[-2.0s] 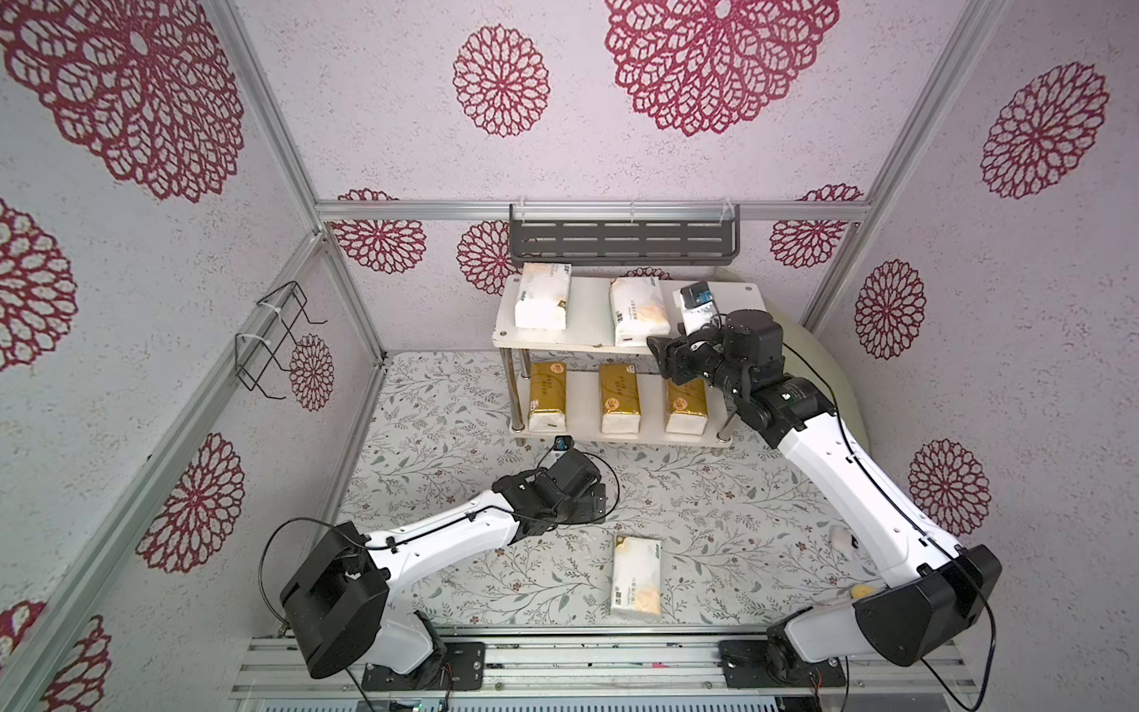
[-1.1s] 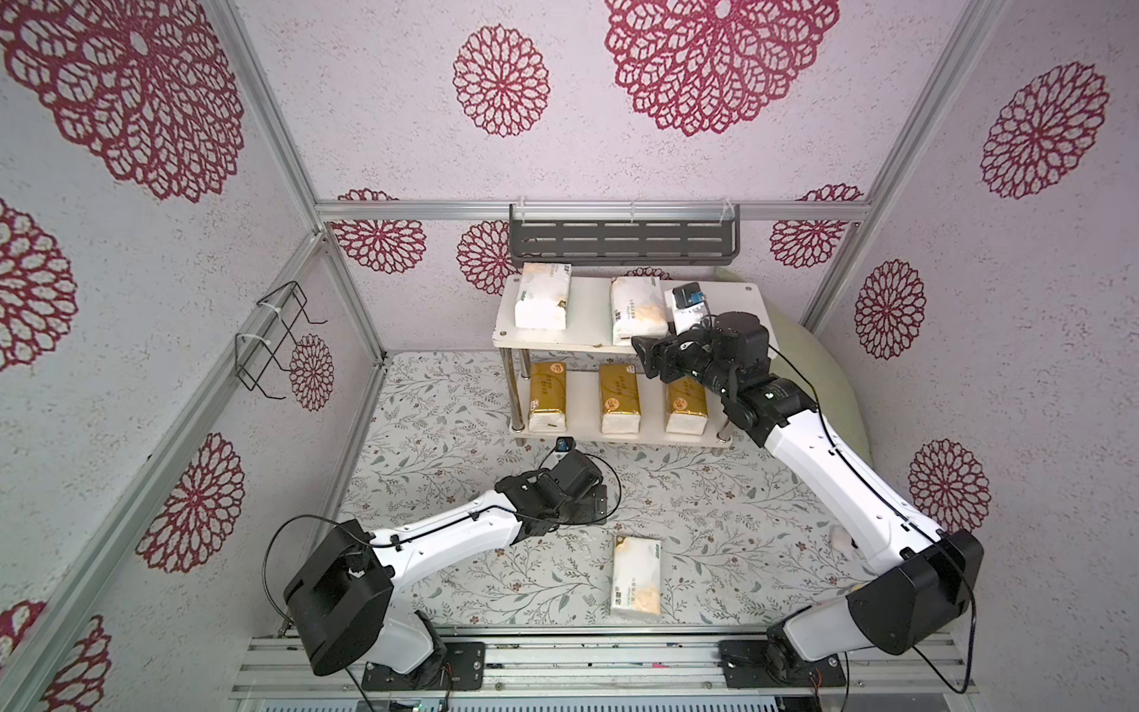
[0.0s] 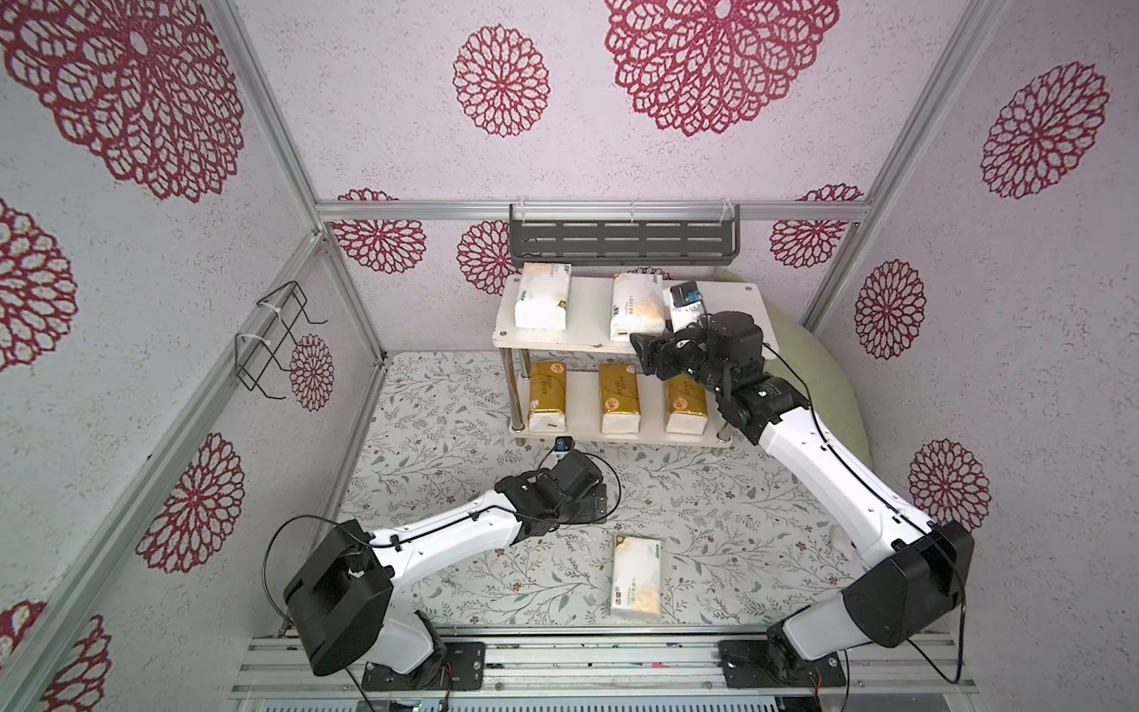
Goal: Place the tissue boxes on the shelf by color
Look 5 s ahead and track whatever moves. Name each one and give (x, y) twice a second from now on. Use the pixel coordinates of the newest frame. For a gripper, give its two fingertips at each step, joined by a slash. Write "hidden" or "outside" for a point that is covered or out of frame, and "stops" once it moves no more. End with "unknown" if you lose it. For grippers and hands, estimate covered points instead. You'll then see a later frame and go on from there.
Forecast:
robot's left gripper: (556, 501)/(603, 502) (556, 502)/(602, 503) (556, 502)/(602, 503) (556, 502)/(602, 503) (556, 502)/(602, 503) (556, 502)/(602, 503) (552, 499)/(599, 500) (529, 485)/(576, 480) (489, 475)/(535, 463) stops
robot's right gripper: (633, 336)/(668, 323) (634, 335)/(668, 323) (636, 333)/(671, 321) (637, 333)/(671, 321) (635, 330)/(669, 318) (636, 331)/(671, 319) (643, 332)/(680, 319) (667, 345)/(708, 332) (680, 411)/(720, 406) (647, 486)/(686, 481) (636, 541)/(681, 542)

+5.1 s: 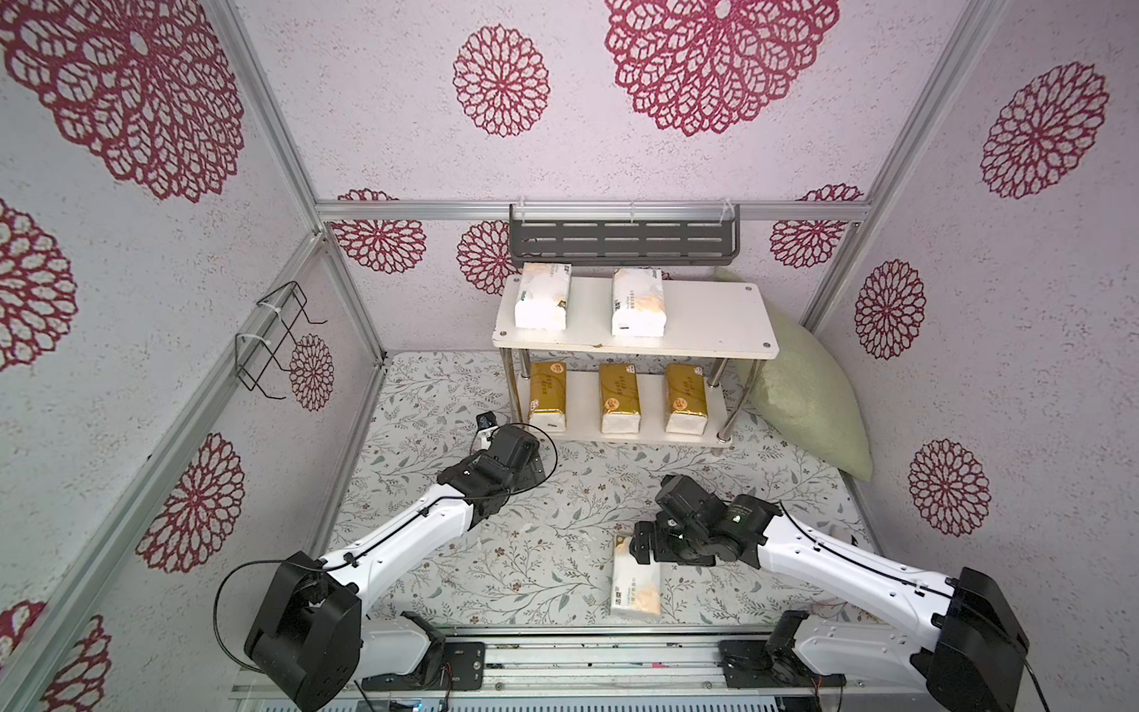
white tissue pack with green side: (635, 575) (635, 575) (629, 570) (648, 525) (647, 516) stops
robot's right gripper: (631, 551)/(677, 553) (614, 574)/(660, 578) (601, 573)/(647, 574) (624, 528)/(666, 525) (625, 510)/(668, 499) (629, 512)/(673, 501) (628, 528)/(671, 516) (630, 535)/(673, 523) stops

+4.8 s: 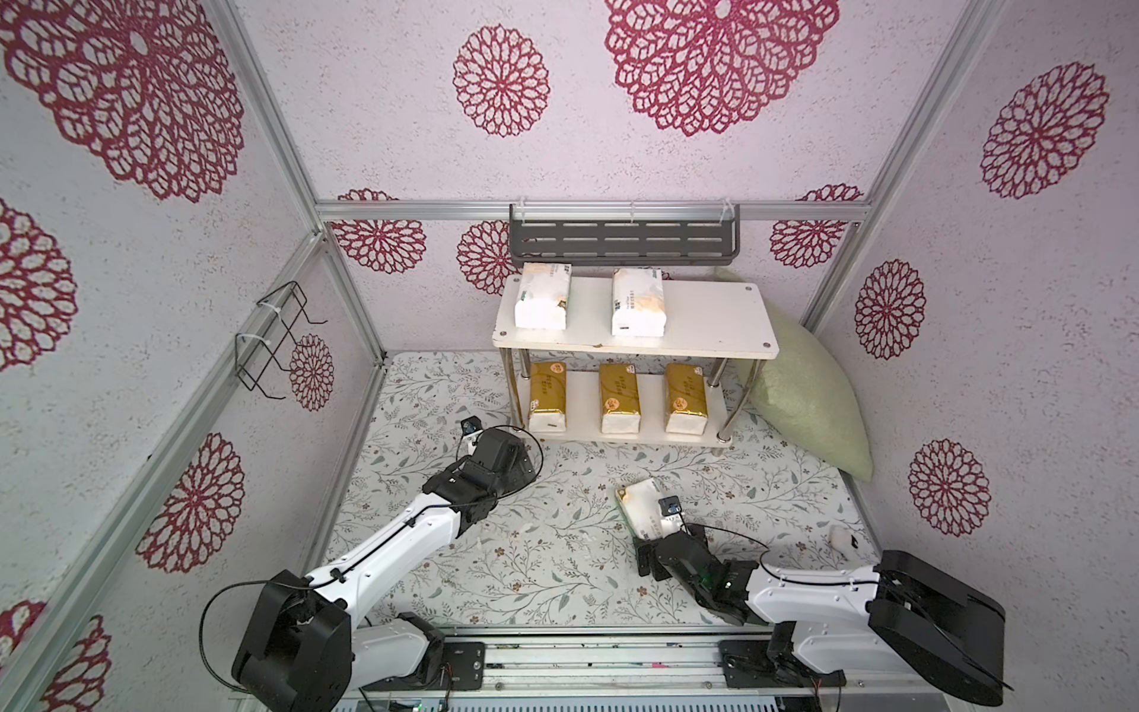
white tissue pack with green side: (646, 514) (646, 513) (644, 509) (647, 491) (673, 454) (715, 405) (740, 359) (736, 327) (731, 303) (724, 300) (713, 305)
robot's right gripper: (634, 542)/(677, 530) (634, 538)/(673, 527) (634, 534)/(669, 523) (637, 518)/(673, 506) (661, 488)/(699, 477) (707, 440)/(751, 433) (721, 388)/(769, 384) (732, 336)/(774, 337) (712, 326)/(751, 330) (705, 316)/(748, 325) (694, 308)/(741, 317)

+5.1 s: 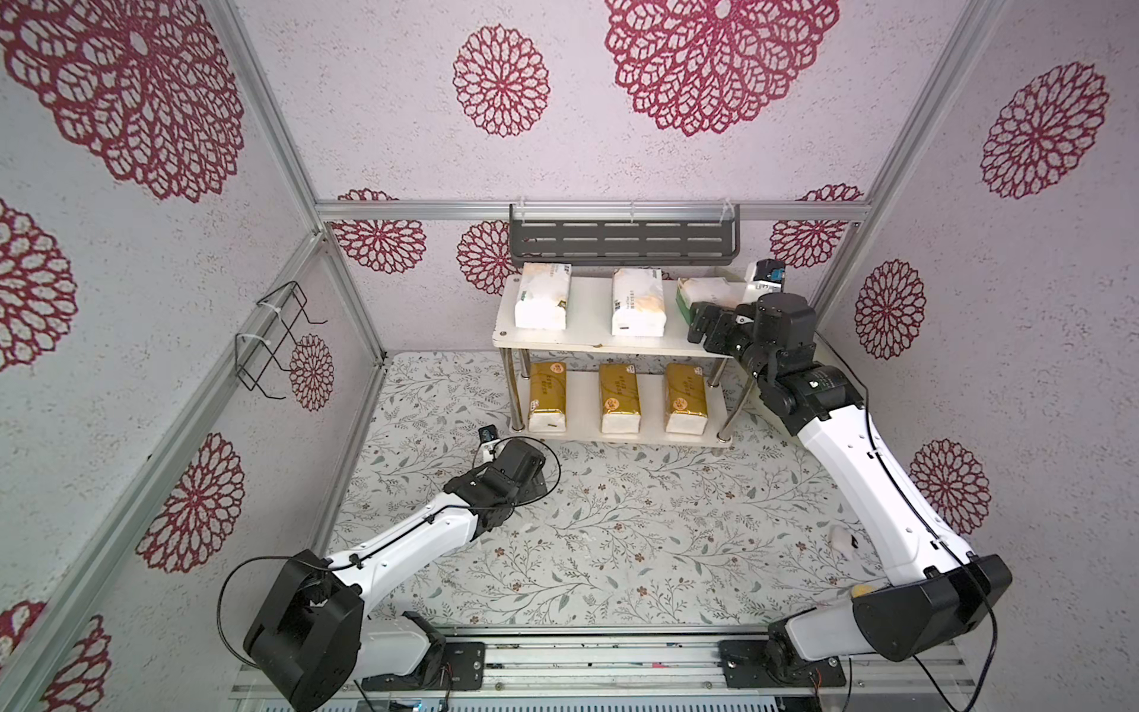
robot's right gripper: (693, 306)/(741, 315) (696, 302)/(749, 305) (702, 320)/(757, 309) (693, 326)/(743, 315) (688, 328)/(737, 320) (706, 329)/(755, 322) (720, 328)/(771, 324) (710, 318)/(763, 314) (688, 324)/(742, 321) (691, 321)/(743, 318) (703, 302)/(760, 299)

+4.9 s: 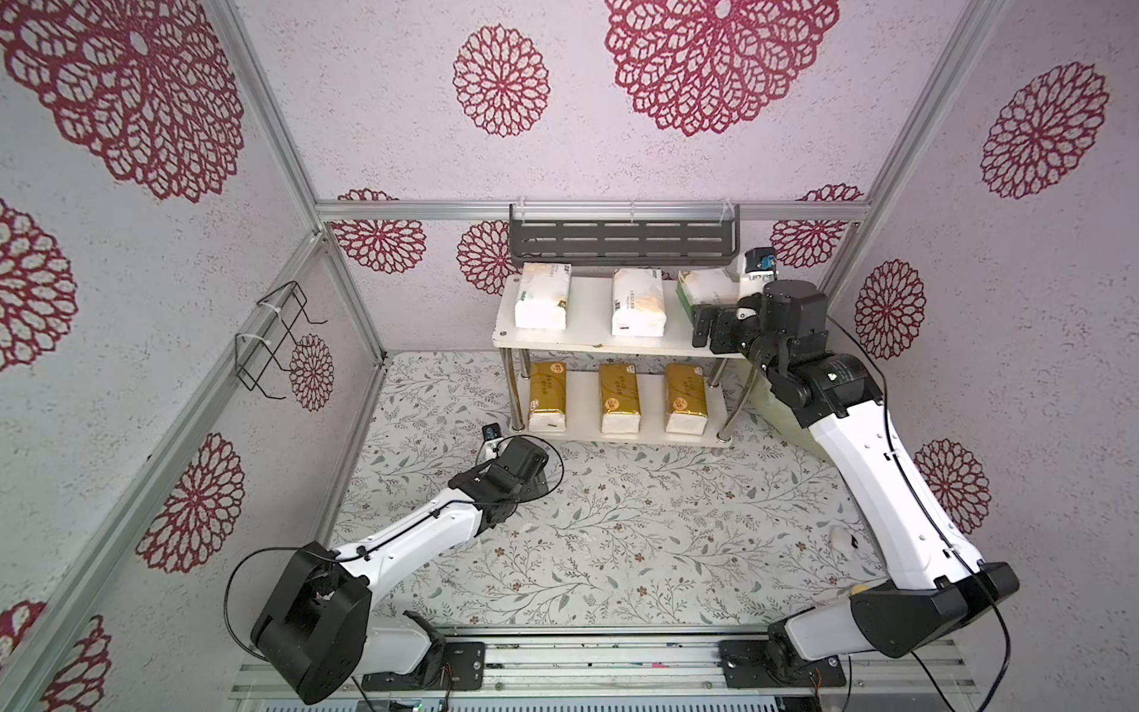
robot's right gripper: (695, 309)/(751, 306) (711, 293)/(767, 289) (707, 300)/(760, 295) (700, 309)/(751, 305) (694, 315)/(742, 312) (702, 315)/(745, 318) (709, 316)/(752, 324) (711, 312)/(753, 323) (708, 306)/(750, 317) stops

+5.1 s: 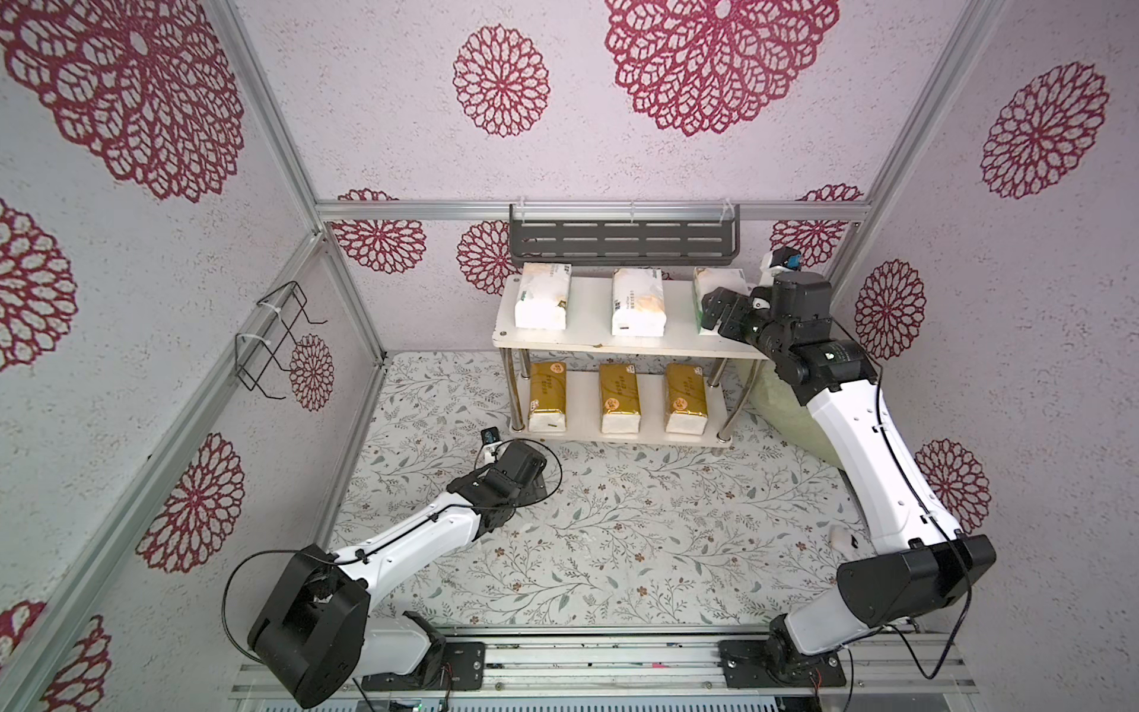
robot's right gripper: (706, 298)/(752, 313) (715, 282)/(764, 295) (717, 277)/(767, 282) (643, 296)/(690, 291) (634, 313)/(677, 306) (628, 319)/(669, 312) (628, 317)/(666, 310) (635, 314)/(675, 307) (646, 280)/(685, 279) (636, 278)/(667, 280) (632, 278)/(663, 281)

